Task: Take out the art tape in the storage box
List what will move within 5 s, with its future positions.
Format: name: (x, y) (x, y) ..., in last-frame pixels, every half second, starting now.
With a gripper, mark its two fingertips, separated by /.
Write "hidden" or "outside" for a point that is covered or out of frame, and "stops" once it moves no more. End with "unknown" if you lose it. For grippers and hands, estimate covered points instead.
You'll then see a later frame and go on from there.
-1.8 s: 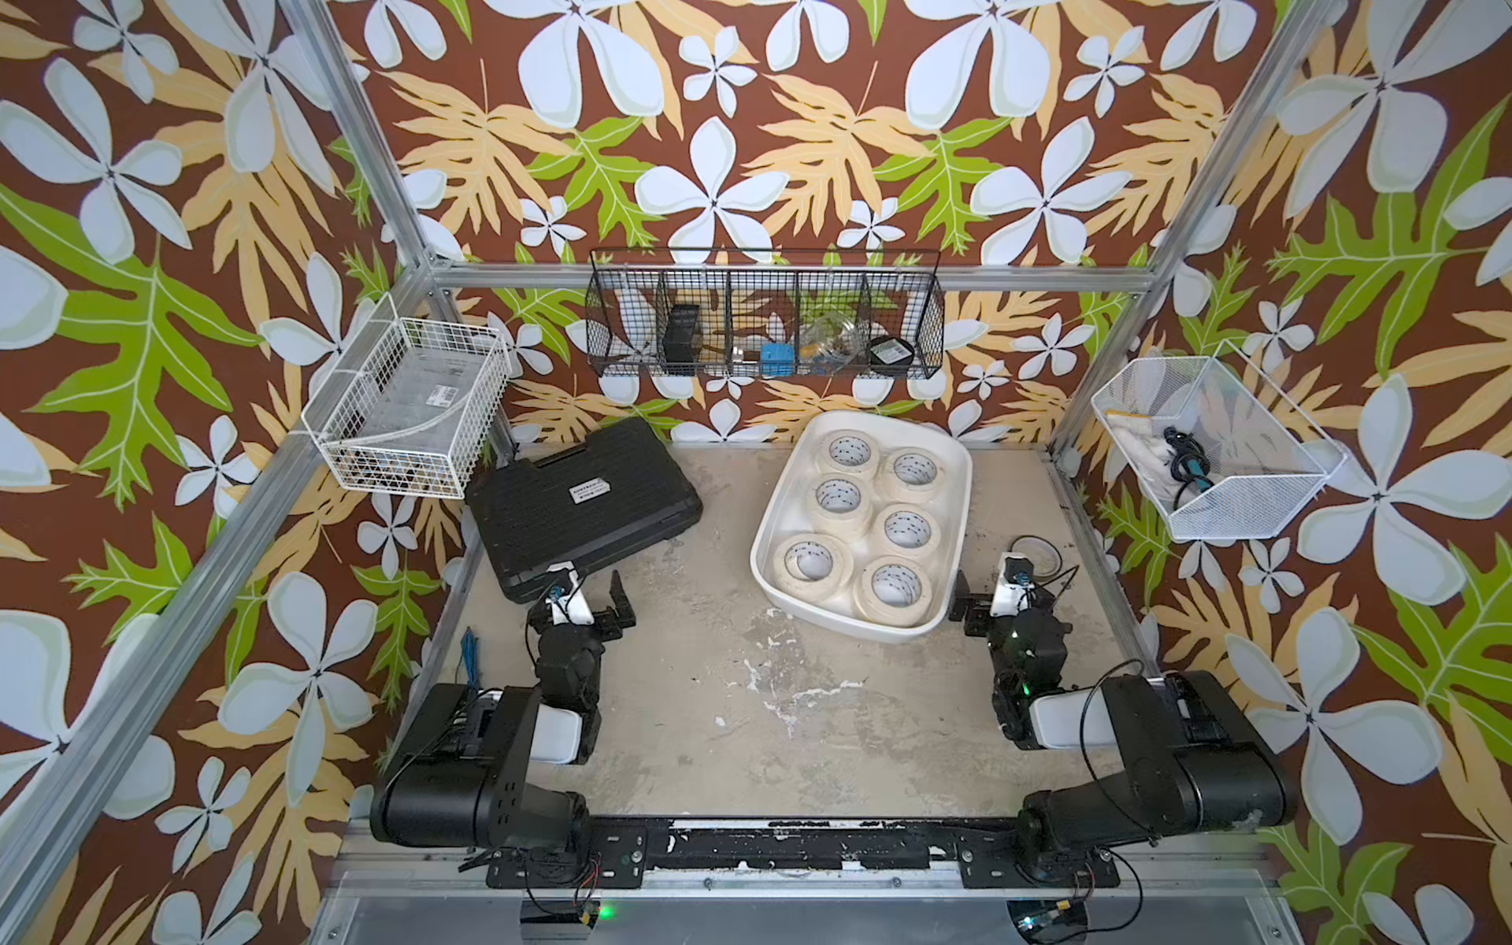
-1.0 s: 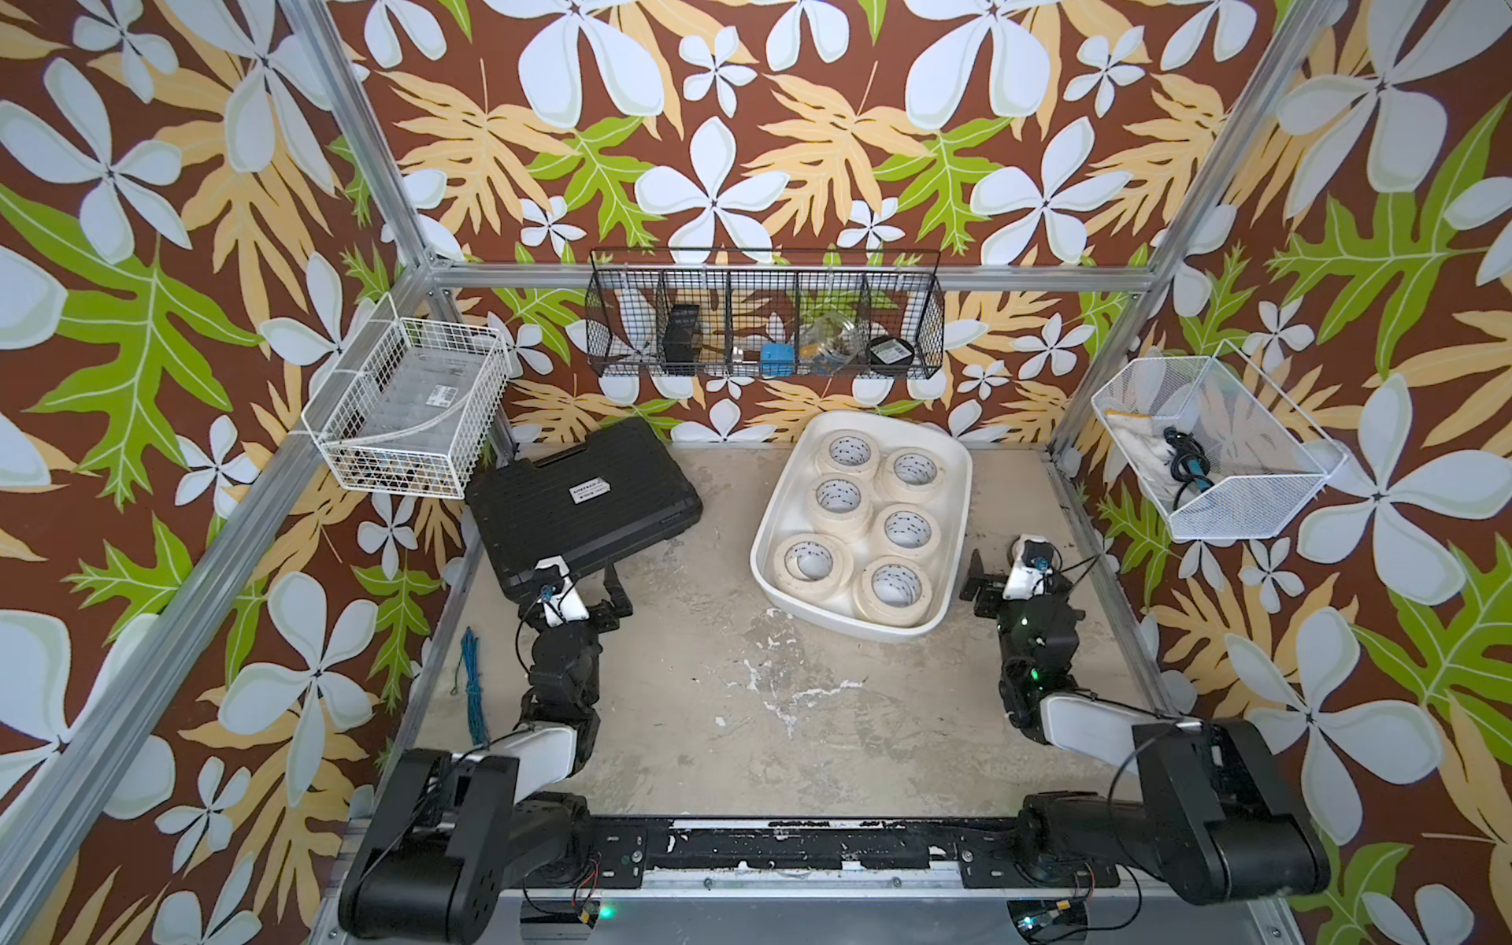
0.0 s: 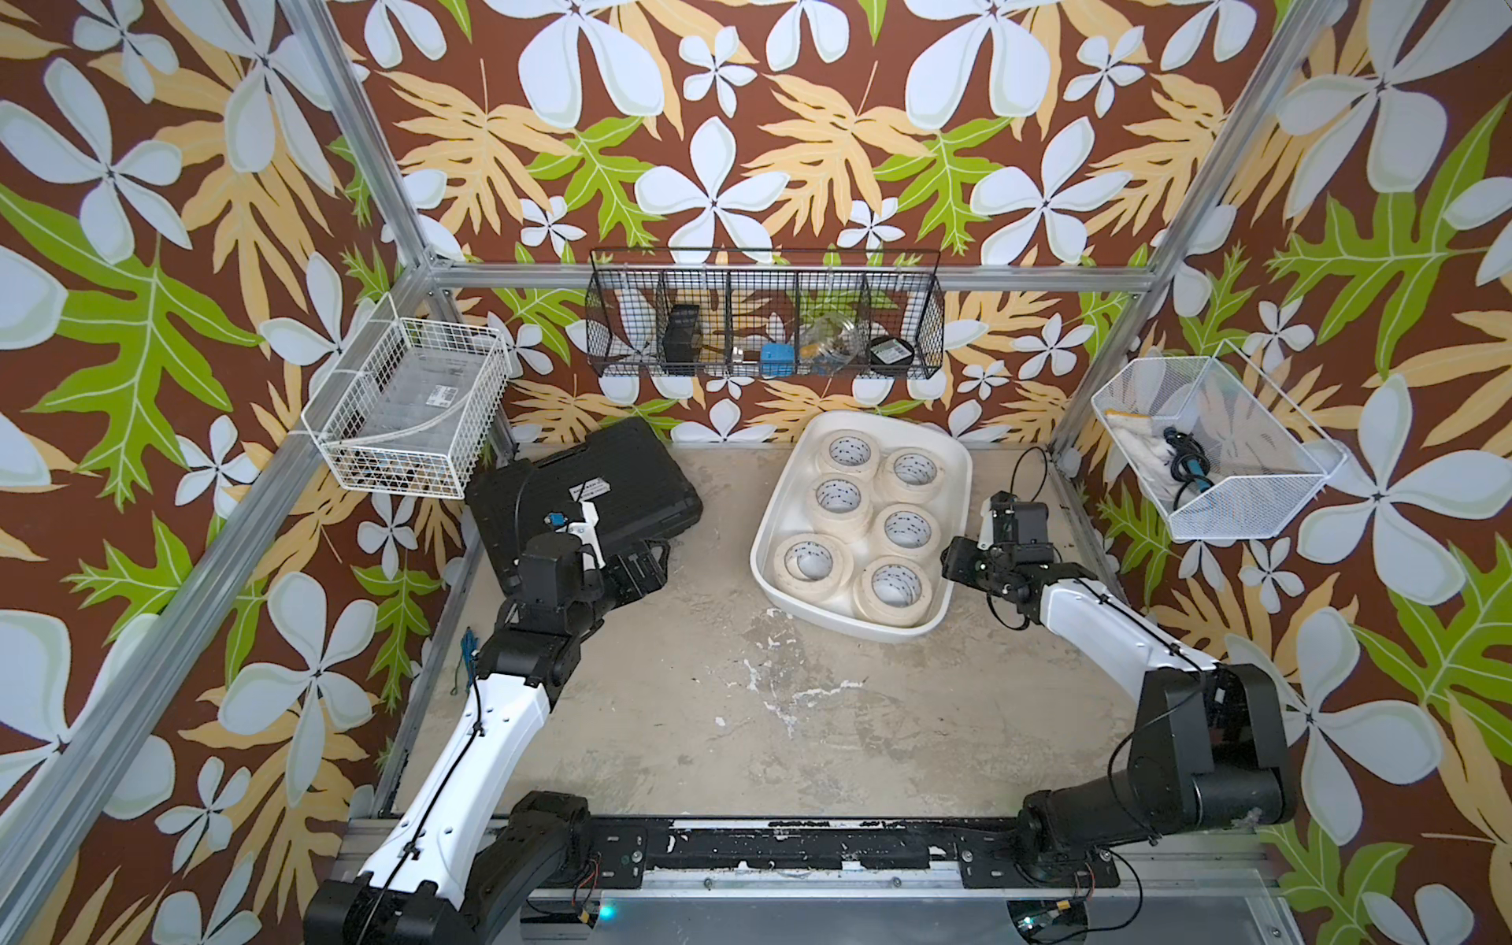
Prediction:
white plastic storage box: (862, 524) (846, 534) (829, 543) (812, 550) (798, 555) stops
cream masking tape roll: (808, 562) (798, 577) (787, 592) (769, 605) (756, 614) (756, 614) (744, 609) (690, 597) (652, 594) stops
cream masking tape roll: (907, 529) (892, 535) (876, 540) (856, 546) (841, 550) stops
cream masking tape roll: (839, 496) (820, 507) (800, 518) (779, 527) (763, 534) stops
cream masking tape roll: (912, 470) (890, 474) (868, 479) (846, 485) (829, 489) stops
cream masking tape roll: (848, 451) (825, 461) (802, 470) (778, 478) (761, 484) stops
left gripper: (666, 567)/(647, 541) (683, 583)/(677, 551) (702, 599)/(707, 563) (729, 613)/(734, 581) (743, 620)/(752, 595) (735, 622)/(750, 607) (720, 621)/(734, 610) (663, 613)/(679, 601) (624, 613)/(641, 601) (631, 621)/(647, 610) (631, 623)/(650, 609)
right gripper: (943, 572)/(952, 546) (932, 580)/(940, 561) (919, 586)/(926, 572) (900, 587)/(907, 572) (884, 583)/(889, 560) (895, 586)/(895, 559) (900, 592)/(895, 564) (899, 590)/(894, 562) (898, 588)/(891, 560) (892, 591)/(888, 562) (882, 589)/(878, 564)

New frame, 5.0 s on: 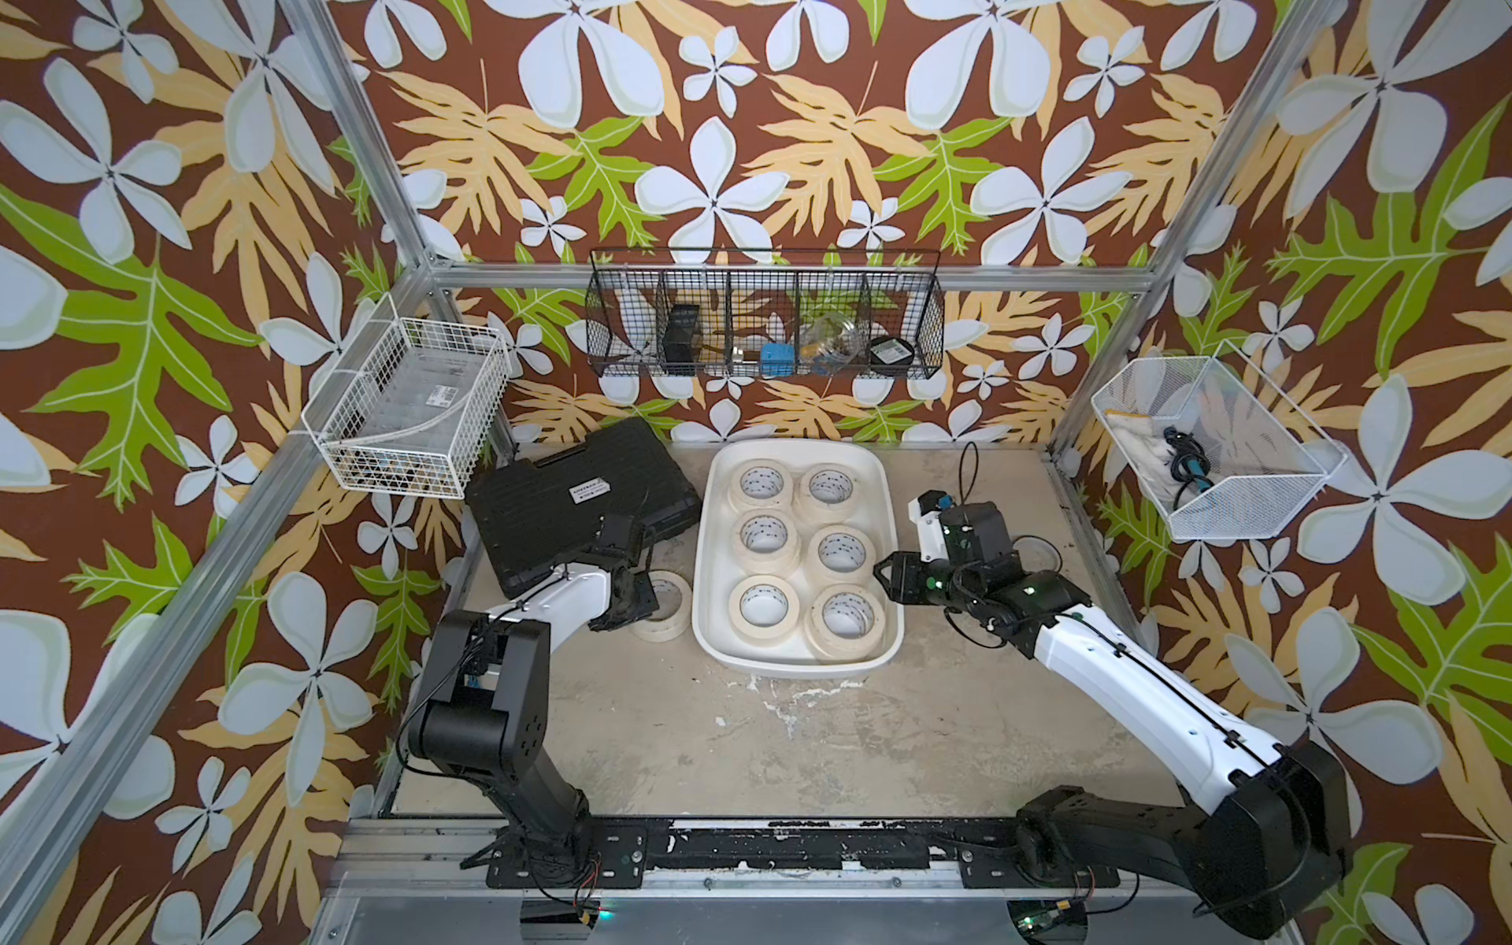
cream masking tape roll: (841, 550) (841, 550) (841, 550) (838, 550) (834, 550) (829, 550) (825, 556) (805, 568) (705, 576) (624, 594) (589, 615)
left gripper: (631, 624)/(650, 610) (632, 613)/(652, 599) (638, 604)/(658, 587) (663, 602)/(676, 572) (706, 596)/(715, 560) (775, 587)/(783, 555) (805, 584)/(812, 560) (786, 591)/(797, 575) (683, 600)/(697, 586) (602, 620)/(616, 604) (571, 642)/(587, 624)
right gripper: (884, 591)/(879, 565) (865, 570)/(868, 548) (850, 553)/(860, 535) (849, 553)/(861, 539) (847, 555)/(859, 542) (843, 560)/(851, 543) (841, 569)/(845, 545) (838, 567)/(836, 540) (845, 573)/(839, 544) (854, 584)/(847, 553) (856, 588)/(849, 557)

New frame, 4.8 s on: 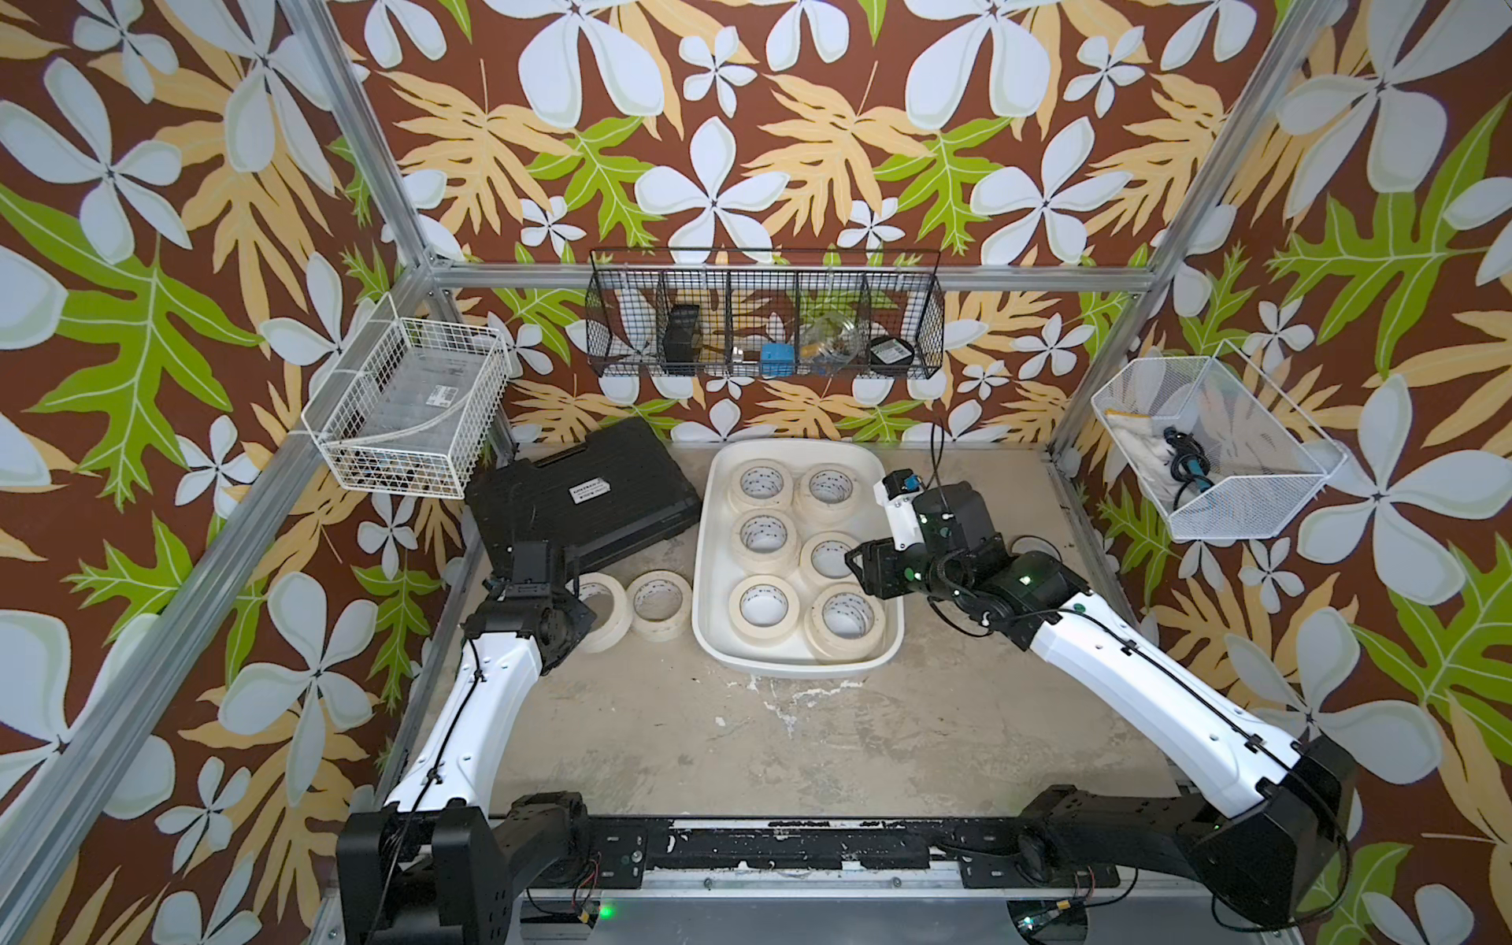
cream masking tape roll: (763, 534) (763, 534) (763, 534) (763, 534) (763, 534) (763, 534) (763, 534) (765, 533) (778, 534) (790, 550) (796, 569)
left gripper: (574, 638)/(591, 621) (568, 647)/(583, 628) (563, 655)/(578, 632) (566, 653)/(589, 620) (573, 622)/(603, 585) (590, 609)/(618, 576) (610, 613)/(627, 580) (622, 606)/(630, 570) (652, 588)/(655, 550) (734, 572)/(741, 536) (777, 584)/(784, 555)
right gripper: (855, 586)/(848, 555) (858, 591)/(849, 560) (860, 597)/(851, 567) (856, 599)/(850, 569) (824, 571)/(822, 543) (794, 550)/(794, 523) (782, 543)/(789, 521) (782, 540)/(792, 524) (794, 538)/(803, 523) (808, 560)/(814, 540) (817, 581)/(820, 560)

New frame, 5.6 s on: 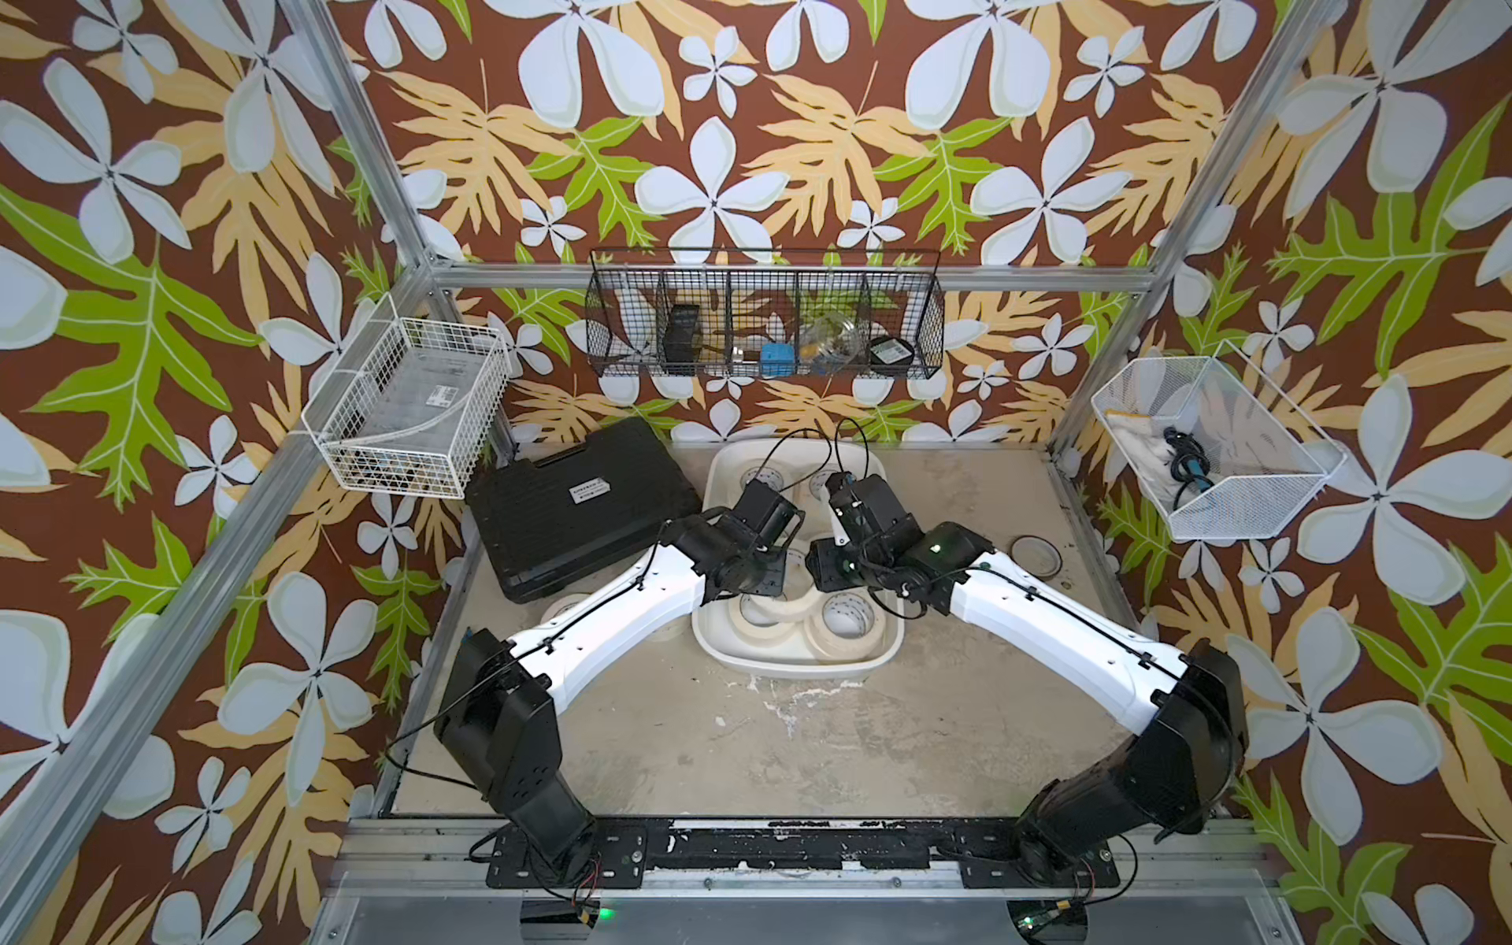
cream masking tape roll: (777, 584) (688, 605) (622, 646) (579, 688) (550, 706) (538, 706) stops
left gripper: (765, 595)/(777, 576) (666, 629)/(679, 612) (600, 674)/(615, 655) (564, 722)/(579, 697) (542, 747)/(554, 719) (531, 746)/(548, 714) (520, 721)/(544, 678) (525, 668)/(552, 624) (569, 635)/(595, 596) (605, 621)/(621, 585) (619, 613)/(628, 576)
right gripper: (815, 584)/(808, 553) (824, 578)/(816, 549) (826, 578)/(818, 549) (830, 580)/(823, 552) (839, 580)/(833, 552) (844, 579)/(839, 550) (847, 575)/(841, 547) (846, 550)/(842, 522) (840, 513)/(843, 486) (839, 502)/(847, 480) (839, 497)/(850, 481)

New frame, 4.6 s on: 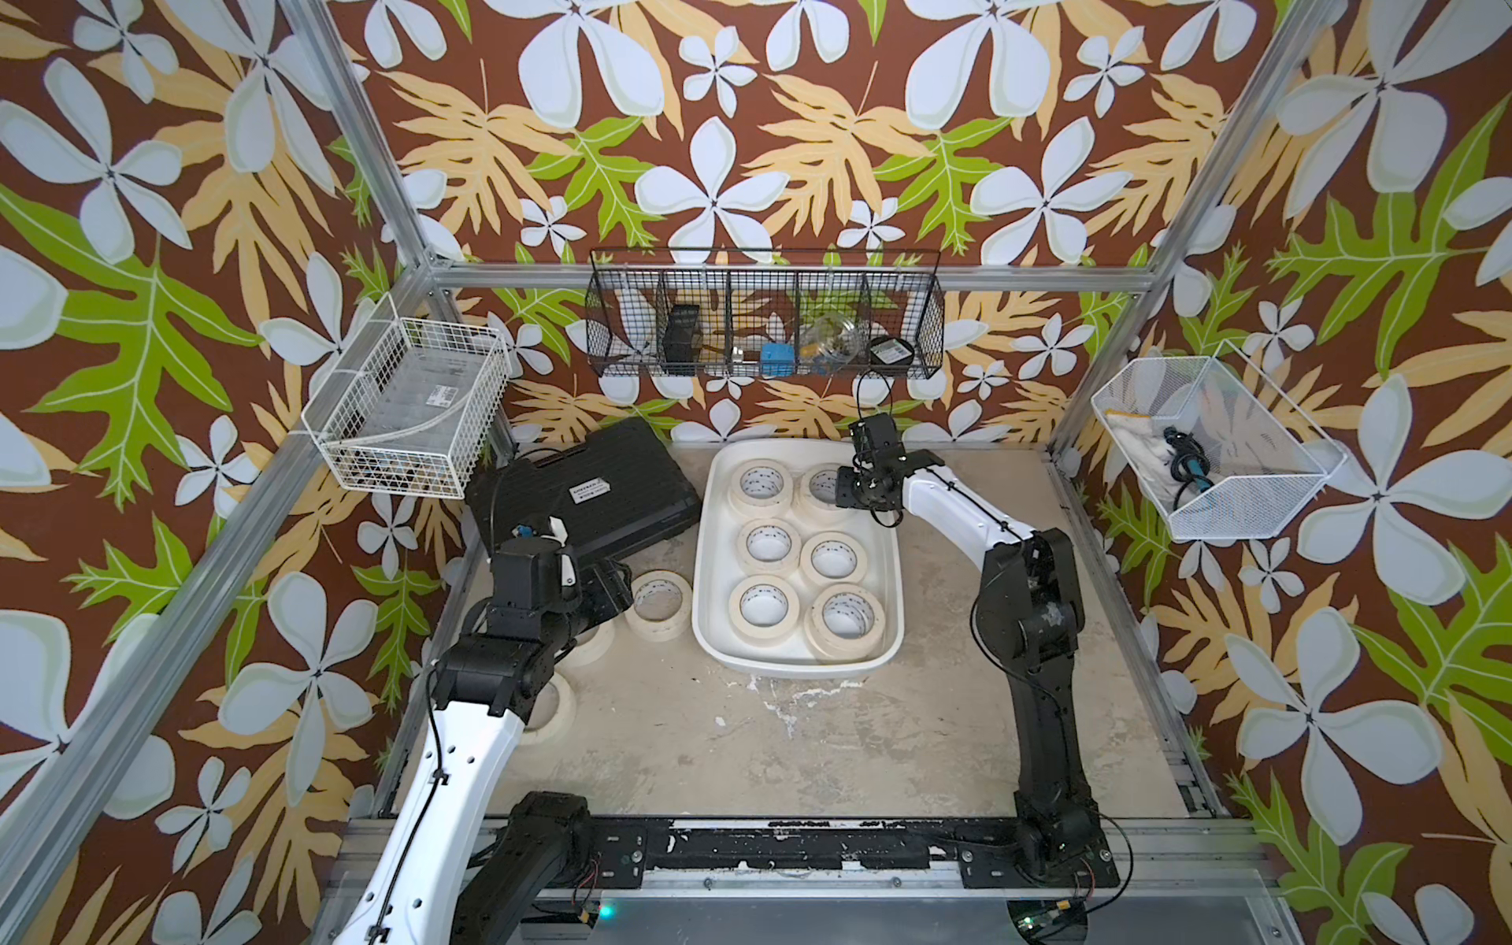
cream masking tape roll: (829, 489) (829, 489) (841, 485) (849, 491) (836, 565) (832, 580) (828, 595) (773, 604) (703, 620) (635, 672) (610, 704)
left gripper: (612, 619)/(626, 584) (621, 612)/(628, 574) (654, 603)/(660, 565) (690, 594)/(695, 556) (747, 586)/(754, 548) (771, 601)/(779, 571) (796, 616)/(805, 593) (749, 627)/(761, 607) (684, 647)/(698, 627) (625, 701)/(641, 679) (602, 738)/(616, 713)
right gripper: (839, 501)/(848, 480) (839, 496)/(850, 482) (853, 494)/(863, 478) (864, 501)/(873, 484) (855, 574)/(865, 558) (850, 593)/(856, 573) (844, 613)/(848, 588) (849, 614)/(845, 584) stops

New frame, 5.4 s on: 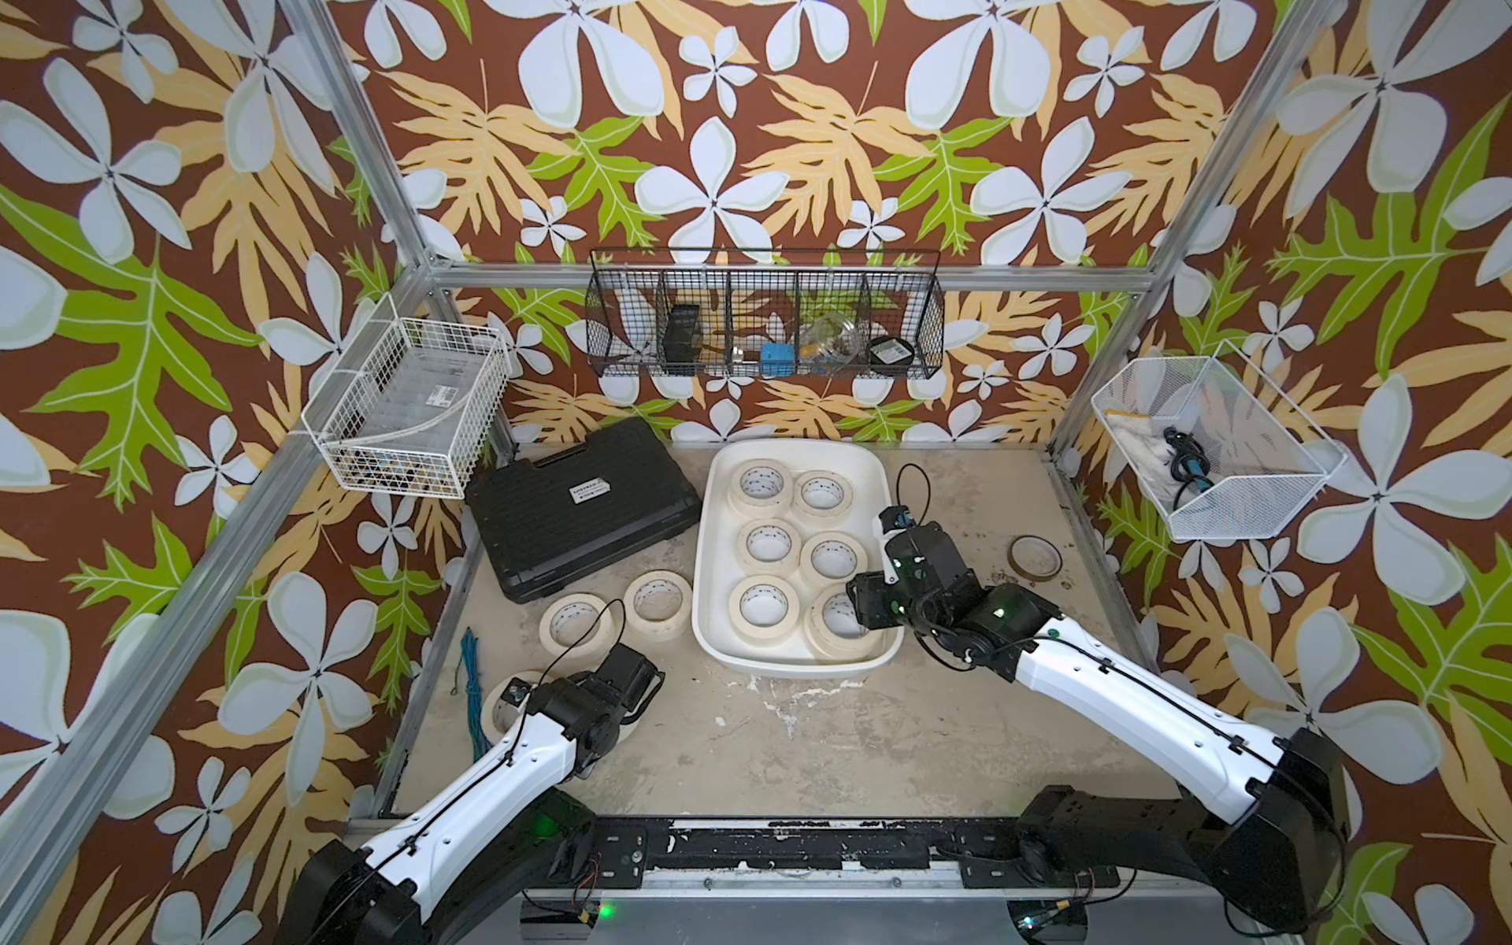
cream masking tape roll: (761, 484) (761, 484) (761, 484) (761, 484) (761, 484) (761, 484) (761, 484) (761, 484) (763, 486) (778, 487) (791, 484)
left gripper: (600, 739)/(614, 713) (598, 744)/(621, 711) (598, 732)/(631, 691) (607, 690)/(642, 648) (628, 652)/(654, 613) (658, 649)/(669, 607) (661, 656)/(672, 614) (661, 660)/(673, 618) (661, 661)/(673, 619) (667, 652)/(678, 609) (673, 640)/(683, 598)
right gripper: (860, 619)/(850, 581) (855, 617)/(846, 581) (857, 614)/(847, 577) (851, 588)/(843, 554) (832, 543)/(827, 513) (800, 514)/(800, 486) (785, 502)/(790, 475) (779, 495)/(787, 474) (780, 495)/(790, 478) (798, 493)/(806, 476) (813, 489)/(820, 472)

